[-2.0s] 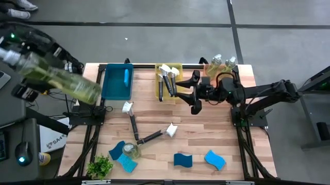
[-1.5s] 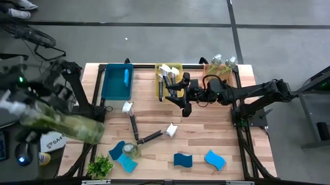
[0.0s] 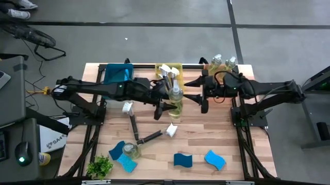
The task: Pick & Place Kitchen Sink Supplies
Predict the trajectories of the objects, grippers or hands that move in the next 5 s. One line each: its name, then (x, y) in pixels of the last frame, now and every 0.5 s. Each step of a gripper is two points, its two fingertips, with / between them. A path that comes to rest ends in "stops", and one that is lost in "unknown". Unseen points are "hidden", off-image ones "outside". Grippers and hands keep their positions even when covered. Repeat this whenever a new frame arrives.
clear pump bottle of yellow soap: (176, 101) (177, 98) (178, 96) (179, 95) (179, 96) (179, 95) (183, 86) (203, 73) (215, 77) (218, 81) (220, 80)
robot's left gripper: (177, 98)/(177, 105) (178, 90)/(179, 97) (181, 92)/(182, 99) (181, 93)/(182, 100) (181, 94)/(182, 101) (181, 94)/(182, 101) (180, 88)/(182, 99) (178, 91)/(181, 102) stops
robot's right gripper: (183, 95)/(184, 85) (186, 97)/(186, 85) (177, 95)/(177, 83) (176, 96)/(176, 84) (176, 98)/(175, 85) (175, 95)/(175, 84) (176, 84)/(180, 74) (199, 67)/(207, 60) (208, 75)/(216, 68) (214, 75)/(223, 71) (217, 72)/(227, 69)

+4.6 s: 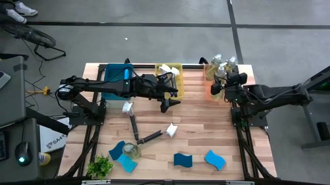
clear pump bottle of yellow soap: (219, 82) (221, 80) (224, 80) (227, 81) (230, 80) (231, 79) (230, 78) (230, 80) (229, 82) stops
robot's right gripper: (215, 74)/(224, 70) (219, 71)/(229, 69) (225, 69)/(235, 68) (226, 70)/(237, 71) (231, 69)/(241, 71) (233, 68)/(243, 71) (230, 69)/(240, 71) (226, 73)/(237, 74) (225, 75)/(238, 75) (229, 79)/(241, 79) (228, 80)/(240, 80)

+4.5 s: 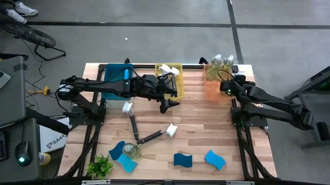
robot's right gripper: (229, 79)/(241, 79) (228, 80)/(240, 80) (227, 80)/(238, 82) (227, 83)/(238, 85) (222, 88)/(233, 89) (220, 93)/(231, 94) (217, 97)/(227, 97) (211, 101)/(220, 100) (211, 102)/(219, 101) (212, 99)/(220, 96) (220, 97)/(227, 94)

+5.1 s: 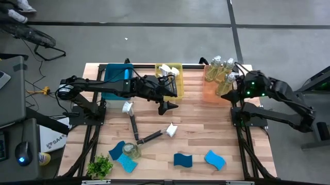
robot's right gripper: (220, 96)/(227, 94) (213, 101)/(217, 97) (198, 118)/(199, 111) (200, 148)/(204, 140) (208, 159)/(214, 150) (208, 159)/(215, 150) (215, 164)/(222, 156) (220, 166)/(226, 159) (220, 166)/(226, 161) (222, 165)/(225, 162) (222, 161)/(222, 161)

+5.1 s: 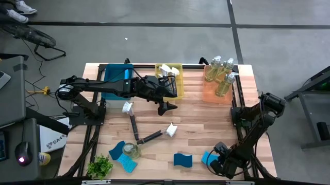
light blue wavy sponge: (211, 160) (201, 153) (192, 139) (188, 127) (186, 119) (184, 116) (182, 116) (179, 116) (177, 114) stops
robot's left gripper: (175, 97)/(177, 107) (175, 98)/(177, 108) (175, 98)/(177, 108) (175, 99)/(177, 108) (175, 103)/(176, 112) (175, 103)/(177, 111) (174, 106)/(175, 114) (172, 106)/(174, 114) (172, 106)/(174, 114) (172, 108)/(173, 112) (172, 110)/(172, 111)
robot's right gripper: (221, 160)/(221, 160) (210, 155)/(210, 155) (201, 143)/(201, 143) (197, 131)/(197, 131) (195, 120)/(195, 120) (195, 119)/(195, 119) (190, 115)/(190, 115) (189, 112)/(189, 112) (187, 110)/(187, 110) stops

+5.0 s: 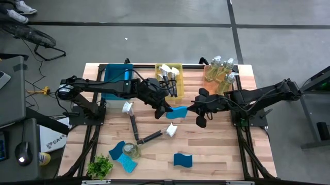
light blue wavy sponge: (177, 113) (177, 113) (177, 111) (166, 86) (141, 68) (123, 68) (114, 73) (119, 73) (129, 68) (124, 70) (119, 71)
robot's left gripper: (172, 110)/(172, 111) (172, 110)/(172, 110) (172, 110)/(172, 110) (162, 86)/(163, 86) (138, 69)/(139, 70) (119, 69)/(119, 69) (111, 76)/(111, 76) (115, 77)/(115, 77) (125, 71)/(125, 71) (114, 64)/(114, 64) (112, 70)/(112, 70)
robot's right gripper: (187, 109)/(187, 109) (187, 109)/(187, 109) (189, 112)/(190, 106) (201, 100)/(203, 93) (203, 101)/(205, 93) (203, 97)/(206, 90) (203, 92)/(207, 86) (202, 90)/(207, 84) (194, 94)/(199, 88) stops

